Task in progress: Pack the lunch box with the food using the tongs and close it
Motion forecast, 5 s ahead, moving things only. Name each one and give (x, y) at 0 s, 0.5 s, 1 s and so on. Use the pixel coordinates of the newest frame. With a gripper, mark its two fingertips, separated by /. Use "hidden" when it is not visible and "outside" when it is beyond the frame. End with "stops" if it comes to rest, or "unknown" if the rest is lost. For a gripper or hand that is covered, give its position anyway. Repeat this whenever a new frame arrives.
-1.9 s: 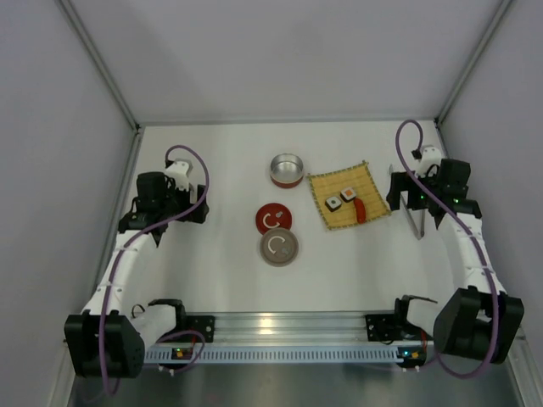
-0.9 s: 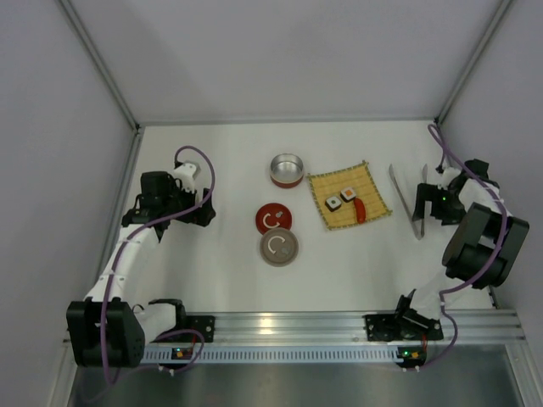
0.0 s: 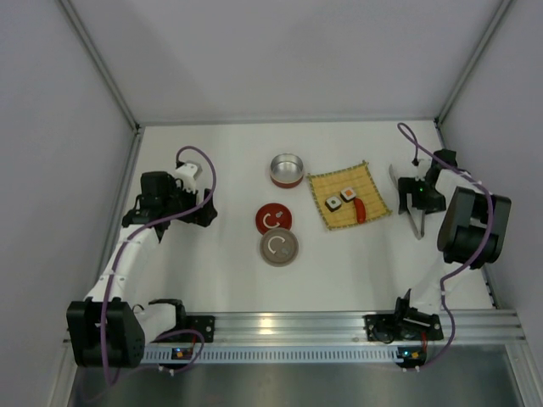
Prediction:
metal tongs: (413, 201) (413, 200) (411, 193) (410, 189) (395, 171) (326, 190) (307, 205) (304, 207) (304, 208) (307, 207) (310, 206)
robot's left gripper: (192, 205)/(216, 213) (193, 207)/(217, 215) (192, 206)/(217, 214) (193, 206)/(217, 215) (212, 195)/(230, 213) (260, 175)/(267, 207) (288, 183)/(289, 216) (292, 196)/(292, 215) (292, 208)/(291, 215) (291, 210)/(291, 217) (292, 194)/(291, 226)
robot's right gripper: (399, 213)/(424, 213) (408, 209)/(418, 210) (407, 201)/(412, 201) (408, 197)/(413, 197) (397, 176)/(401, 175) (329, 196)/(331, 194) (306, 212)/(307, 211) (301, 214)/(301, 213) (301, 218)/(303, 215) (302, 221)/(303, 219) (302, 221)/(302, 220)

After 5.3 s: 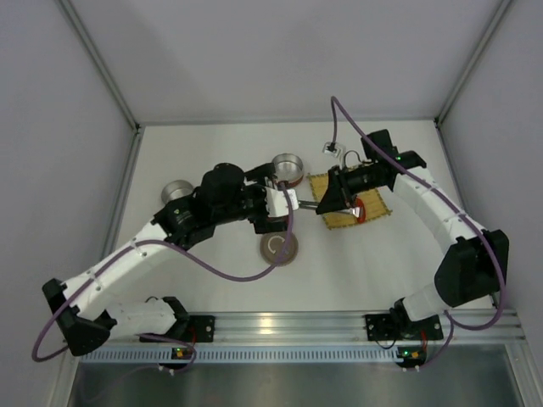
metal tongs: (312, 205) (343, 206) (375, 206) (388, 210) (386, 215) (383, 217) (383, 213) (371, 190) (343, 167) (321, 160) (318, 163)
red sausage: (360, 210) (360, 210) (360, 210) (360, 210) (360, 210) (360, 210) (360, 206) (342, 181) (312, 161) (293, 158) (290, 163)
robot's left gripper: (277, 179)/(285, 214) (207, 167)/(232, 189) (198, 187)/(224, 201) (194, 194)/(221, 207) (193, 198)/(220, 211) (194, 199)/(220, 212) (194, 201)/(220, 213) (196, 201)/(222, 214) (199, 198)/(225, 210) stops
robot's right gripper: (316, 211)/(318, 210) (355, 192)/(360, 190) (379, 205)/(389, 201) (388, 219)/(400, 216) (387, 223)/(398, 221) (383, 225)/(393, 223) (384, 226)/(391, 224) (382, 190)/(388, 188) (336, 172)/(342, 169) (323, 166)/(328, 163) (318, 170)/(323, 167)

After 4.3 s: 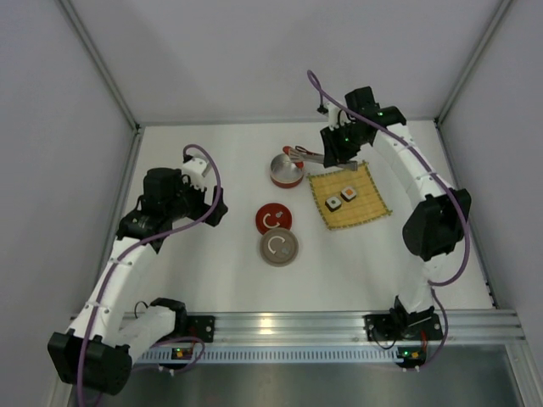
metal tongs: (322, 159) (319, 162) (316, 165) (322, 167) (335, 170) (348, 172) (365, 183) (372, 191) (379, 199) (375, 198) (372, 184)
red sausage: (294, 157) (291, 161) (289, 166) stops
sushi roll with orange centre: (348, 194) (348, 194) (348, 194) (348, 194) (348, 194) (348, 194) (348, 194) (348, 194) (348, 194) (348, 194) (345, 177)
robot's right gripper: (325, 166)/(330, 163) (319, 168)/(324, 166) (319, 171)/(323, 168) (317, 174)/(323, 171) (316, 172)/(323, 168) (345, 174)/(351, 170) (386, 205)/(394, 202) (382, 207)/(393, 202) (380, 208)/(391, 203) (376, 207)/(386, 201) (379, 201)/(385, 198)

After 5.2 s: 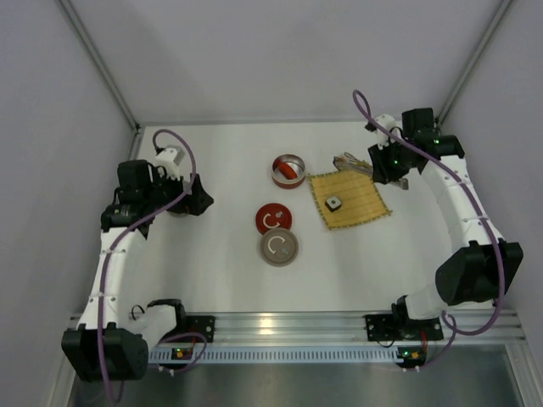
metal tongs: (370, 171) (301, 178) (232, 184) (210, 188) (208, 192) (208, 193) (210, 191) (285, 182) (343, 192) (364, 211) (364, 212)
sushi roll with orange centre: (341, 162) (269, 172) (196, 181) (174, 186) (175, 190) (175, 195) stops
robot's left gripper: (188, 194)/(213, 200) (160, 176)/(182, 173) (155, 179)/(173, 170) (155, 178)/(172, 169) (154, 177)/(172, 169) (154, 178)/(172, 171) (154, 179)/(173, 173) (158, 181)/(180, 180) (168, 183)/(190, 184) stops
robot's right gripper: (374, 179)/(380, 175) (288, 186)/(292, 181) (230, 195)/(233, 188) (218, 195)/(220, 189) (216, 199)/(219, 192) (209, 204)/(215, 192) (215, 199)/(218, 191) (278, 175)/(283, 169) (358, 200)/(364, 195) (367, 219)/(376, 213) (366, 222)/(376, 214)

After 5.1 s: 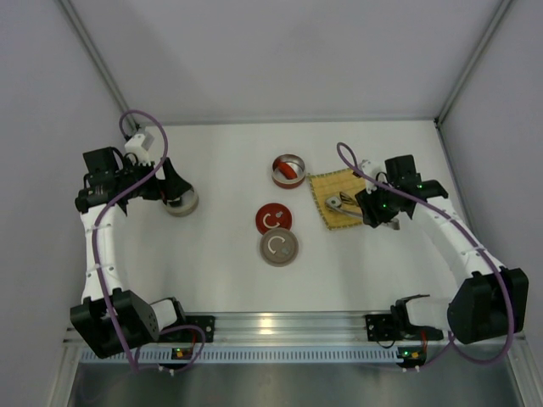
metal tongs: (364, 212) (362, 212) (301, 202) (240, 192) (215, 185) (214, 191) (214, 191) (214, 192) (219, 179) (289, 156) (342, 169)
sushi roll with green centre: (333, 203) (333, 203) (270, 196) (206, 190) (181, 183) (182, 188) (182, 189) (186, 195) (186, 195) (186, 195) hidden
robot's left gripper: (167, 184)/(190, 185) (167, 185)/(190, 186) (168, 183)/(190, 183) (166, 178)/(188, 175) (161, 172)/(184, 166) (161, 171)/(183, 165) (161, 171)/(183, 165) (161, 171)/(183, 165) (161, 171)/(183, 166) (162, 179)/(185, 177) (172, 185)/(196, 186)
robot's right gripper: (366, 221)/(376, 214) (366, 219)/(372, 215) (328, 187)/(333, 181) (249, 198)/(253, 191) (223, 193)/(226, 186) (221, 197)/(224, 190) (221, 198)/(224, 191) (221, 200)/(225, 189) (223, 190)/(228, 179) (290, 164)/(297, 157) (407, 170)/(417, 168)

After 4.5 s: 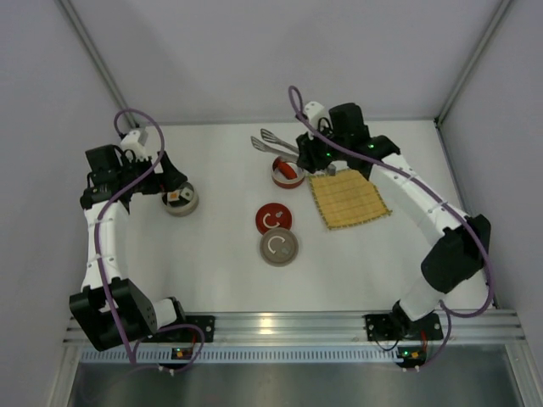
metal tongs: (294, 154) (345, 170) (395, 185) (413, 199) (410, 205) stops
robot's left gripper: (162, 179)/(186, 178) (172, 185)/(197, 186) (172, 186)/(196, 187) (174, 191)/(198, 193) (177, 202)/(199, 209) (211, 223)/(225, 235) (239, 235)/(249, 238) (253, 241)/(263, 242) (266, 244)/(270, 243) (263, 236)/(265, 237) (261, 237)/(262, 239)
robot's right gripper: (297, 164)/(305, 157) (412, 172)/(423, 170) (416, 198)/(425, 198) (408, 213)/(423, 213) (404, 211)/(426, 210) (350, 204)/(361, 197) (317, 224)/(324, 220) (312, 231)/(320, 227) (312, 232)/(319, 228) (309, 232)/(317, 228) (295, 242)/(298, 235)

